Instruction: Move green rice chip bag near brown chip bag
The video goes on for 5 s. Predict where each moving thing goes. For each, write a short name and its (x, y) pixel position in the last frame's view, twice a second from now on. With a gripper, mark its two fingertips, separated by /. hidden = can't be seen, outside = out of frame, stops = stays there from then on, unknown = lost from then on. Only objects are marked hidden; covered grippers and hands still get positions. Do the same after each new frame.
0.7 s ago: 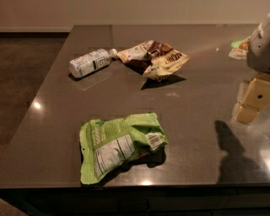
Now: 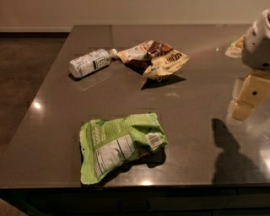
green rice chip bag: (118, 143) (118, 143) (118, 143) (118, 143) (118, 143) (118, 143) (118, 142) (124, 134) (142, 112) (159, 92) (168, 84)
robot gripper: (231, 119)/(227, 54) (209, 126)/(201, 61) (186, 134)/(175, 68) (168, 153)/(152, 84) (154, 163)/(139, 95) (144, 166)/(130, 104) (137, 157)/(128, 111) (138, 141)/(134, 109) (153, 119)/(153, 90) (168, 100)/(170, 75) (176, 92)/(178, 68)

